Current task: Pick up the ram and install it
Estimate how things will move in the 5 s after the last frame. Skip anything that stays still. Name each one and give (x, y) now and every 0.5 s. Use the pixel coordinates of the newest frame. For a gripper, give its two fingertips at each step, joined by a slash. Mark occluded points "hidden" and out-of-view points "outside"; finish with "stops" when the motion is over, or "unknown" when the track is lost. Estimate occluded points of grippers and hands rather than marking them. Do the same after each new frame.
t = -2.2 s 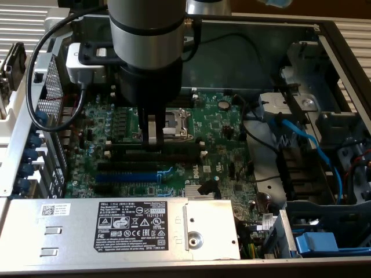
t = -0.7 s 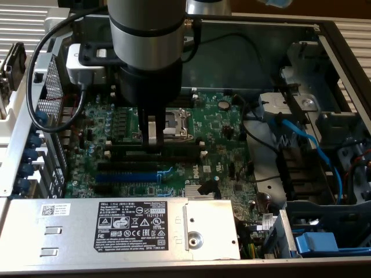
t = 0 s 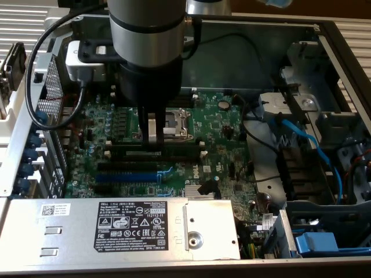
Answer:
gripper: (152, 145)/(153, 151) (153, 139)/(153, 144) (155, 137)/(155, 142) (155, 136)/(156, 142) (155, 136)/(156, 142) (156, 136)/(156, 141) (156, 139)/(156, 139) (156, 139)/(156, 139) (158, 138)/(158, 138) stops

